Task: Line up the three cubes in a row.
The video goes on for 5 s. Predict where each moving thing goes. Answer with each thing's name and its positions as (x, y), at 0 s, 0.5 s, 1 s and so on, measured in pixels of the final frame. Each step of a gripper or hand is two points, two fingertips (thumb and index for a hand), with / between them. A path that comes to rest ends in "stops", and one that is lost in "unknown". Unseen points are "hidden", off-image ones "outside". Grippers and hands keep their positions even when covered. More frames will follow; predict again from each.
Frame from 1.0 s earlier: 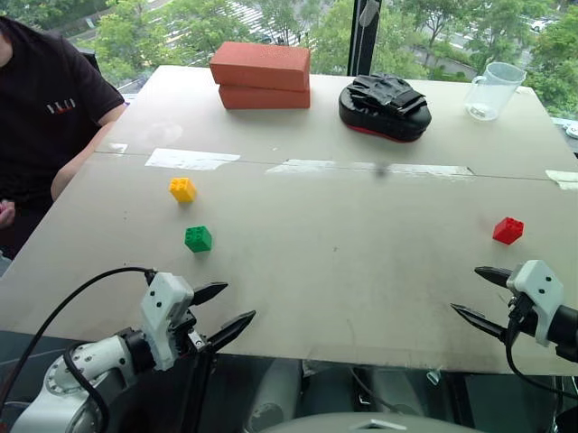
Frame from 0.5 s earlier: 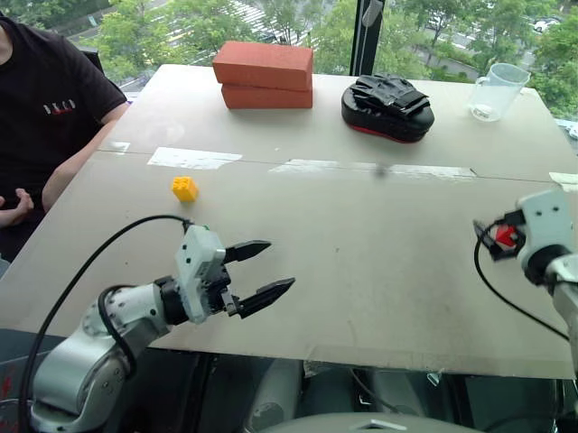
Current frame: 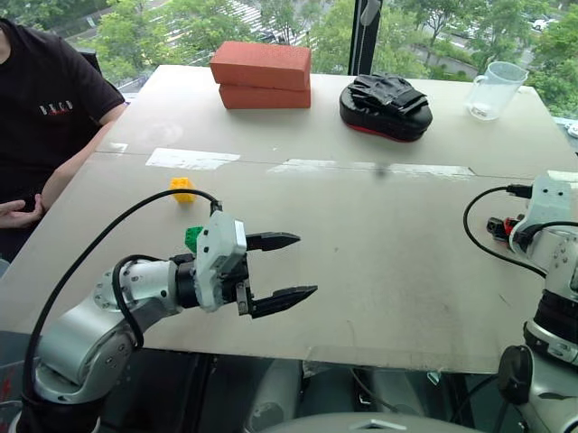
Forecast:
red cube: (508, 231) (438, 225) (368, 218) (367, 222) (367, 222) (374, 222) stops
green cube: (199, 239) (195, 240) (191, 242) (191, 242) (191, 242) (200, 238) (211, 227) (226, 212) (291, 215) (306, 221) (307, 219)
left gripper: (301, 238)/(318, 288) (292, 247)/(311, 296) (284, 256)/(304, 304) (274, 258)/(297, 304) (272, 260)/(296, 303) (146, 240)/(193, 240) (179, 227)/(215, 227) (221, 212)/(245, 216) (293, 207)/(302, 227) (308, 214)/(313, 235) (309, 212)/(314, 232)
right gripper: (522, 217)/(495, 222) (445, 212)/(432, 224) (368, 206)/(369, 226) (365, 209)/(368, 229) (363, 206)/(365, 242) (356, 184)/(359, 238) (367, 198)/(366, 254) (383, 207)/(375, 259) (426, 221)/(405, 264) (436, 227)/(413, 271) (430, 222)/(412, 268)
human hand on the left: (24, 203)/(40, 209) (18, 209)/(35, 215) (12, 216)/(31, 220) (14, 216)/(31, 224) (11, 219)/(28, 226) (21, 211)/(41, 216) (22, 212)/(41, 219) (25, 210)/(42, 220) (21, 209)/(38, 219) (14, 218)/(32, 224) (19, 216)/(35, 223)
human hand on the right: (38, 196)/(22, 221) (30, 207)/(18, 226) (23, 217)/(14, 232) (24, 217)/(15, 234) (23, 219)/(14, 235) (33, 213)/(22, 227) (34, 214)/(23, 229) (38, 214)/(25, 228) (33, 213)/(22, 226) (27, 221)/(16, 233) (30, 220)/(19, 232)

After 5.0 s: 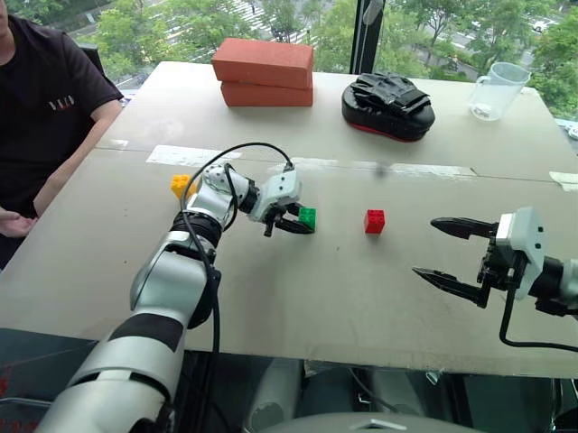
yellow cube: (183, 187) (183, 187) hidden (190, 186) (191, 184) (207, 183) (255, 206) (256, 217) (260, 222) (256, 225) (251, 226)
left gripper: (309, 212)/(314, 232) (311, 214)/(317, 233) (266, 197)/(280, 221) (170, 181)/(209, 188) (171, 188)/(197, 183) (198, 182)/(216, 182) (253, 196)/(262, 211) (256, 206)/(261, 224) (259, 210)/(264, 229) (251, 202)/(257, 231) (232, 205)/(245, 236)
right gripper: (430, 222)/(412, 268) (430, 226)/(414, 272) (421, 219)/(405, 266) (401, 210)/(387, 258) (398, 209)/(387, 257) (403, 212)/(391, 261) (407, 218)/(393, 265) (413, 224)/(397, 270) (415, 225)/(399, 273) (423, 227)/(406, 275) (434, 233)/(415, 278)
human hand on the left: (19, 216)/(35, 223) (21, 215)/(37, 222) (16, 219)/(30, 227) (26, 212)/(33, 223) (26, 213)/(38, 224) (25, 216)/(37, 225) (21, 222)/(31, 228) (21, 223)/(31, 229) (21, 222)/(31, 228) (16, 226)/(24, 233) (13, 229)/(19, 238)
human hand on the right: (30, 220)/(19, 232) (32, 219)/(20, 231) (24, 224)/(14, 236) (32, 217)/(21, 228) (35, 218)/(23, 229) (34, 220)/(21, 231) (27, 223)/(16, 234) (26, 224)/(15, 234) (27, 224)/(15, 235) (21, 229)/(11, 239) (16, 235)/(6, 244)

